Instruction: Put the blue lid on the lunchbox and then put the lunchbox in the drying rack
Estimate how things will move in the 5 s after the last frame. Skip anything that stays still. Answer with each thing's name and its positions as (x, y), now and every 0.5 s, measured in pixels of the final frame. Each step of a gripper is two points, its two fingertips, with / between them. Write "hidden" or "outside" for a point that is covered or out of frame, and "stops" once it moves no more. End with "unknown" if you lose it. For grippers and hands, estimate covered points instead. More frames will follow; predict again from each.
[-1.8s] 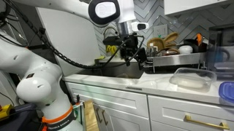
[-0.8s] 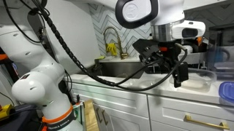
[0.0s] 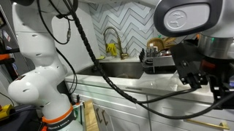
blue lid: (229, 92) (229, 92) (229, 92) (229, 92) (229, 92) (229, 92) (229, 91) (231, 90) (232, 86) (226, 74) (212, 62)
gripper: (217, 107)/(203, 85) (232, 112)/(216, 87) (232, 116)/(221, 90) outside/(229, 88) outside/(231, 88) outside outside outside outside outside (222, 58)/(221, 56)

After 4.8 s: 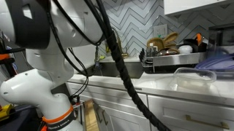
blue lid: (217, 65) (205, 59) (196, 66) (194, 68) (194, 69) (195, 69) (195, 69) (195, 69) (185, 69) (178, 69) (176, 68)
clear plastic lunchbox: (193, 79) (193, 79) (193, 79) (193, 79) (193, 79) (193, 79) (192, 80) (192, 80) (183, 82) (176, 82) (174, 82)
gripper: outside (211, 59)/(210, 57) (198, 67)/(198, 65) (196, 72)/(195, 70) (198, 71)/(197, 69) (203, 71)/(202, 69) (206, 71)/(204, 69) (201, 70)/(199, 68) (189, 69)/(188, 68) (181, 69)/(180, 68) (181, 68)/(181, 67)

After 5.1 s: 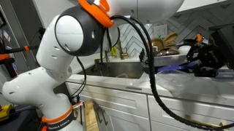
blue lid: (175, 68) (173, 71) (175, 72) (175, 73) (177, 74) (178, 73) (176, 71) (175, 69) (172, 70) (169, 72) (169, 74)
clear plastic lunchbox: (174, 83) (171, 83) (172, 83) (172, 82) (173, 80) (174, 79) (171, 80) (170, 80) stops
gripper: (181, 68)/(180, 67) (178, 73)/(178, 72) (179, 75)/(178, 73) (180, 76)/(179, 75) (183, 78)/(183, 77) (184, 75)/(184, 73) (181, 72)/(181, 70) (177, 71)/(177, 69) (173, 72)/(172, 71) (170, 75)/(170, 73) (170, 78)/(169, 74)

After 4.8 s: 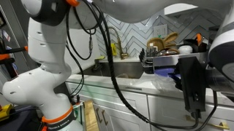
blue lid: (169, 73) (169, 74) (169, 74) (169, 75) (170, 76) (170, 76) (170, 76) (170, 76) (171, 76) (172, 75) (167, 62)
clear plastic lunchbox: (169, 81) (169, 82) (169, 82) (169, 82) (169, 82) (169, 82) (169, 82) (169, 82) (170, 82) (171, 81) (167, 70)
gripper: (170, 76)/(169, 75) (172, 81)/(170, 71) (173, 79)/(171, 68) (175, 80)/(172, 68) (177, 82)/(174, 68) (178, 84)/(175, 70) (178, 87)/(176, 73) (176, 86)/(175, 79) (175, 85)/(175, 82) (176, 82)/(176, 79) (172, 69)/(172, 66)

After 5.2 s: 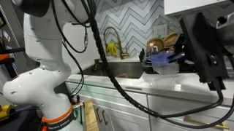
blue lid: (165, 57) (162, 48) (163, 40) (166, 33) (167, 34) (167, 37) (166, 38) (165, 40) (164, 41) (164, 42) (166, 43)
clear plastic lunchbox: (166, 65) (163, 55) (165, 48) (168, 39) (171, 39) (170, 41) (169, 42) (167, 43) (166, 44) (166, 45) (167, 46)
gripper: (170, 62)/(169, 59) (168, 50)/(166, 46) (165, 34)/(163, 31) (169, 29)/(168, 26) (170, 33)/(168, 31) (169, 38)/(168, 36) (167, 38)/(166, 36) (165, 39)/(164, 38) (164, 40)/(163, 38) (164, 40)/(163, 38) (166, 42)/(161, 36)

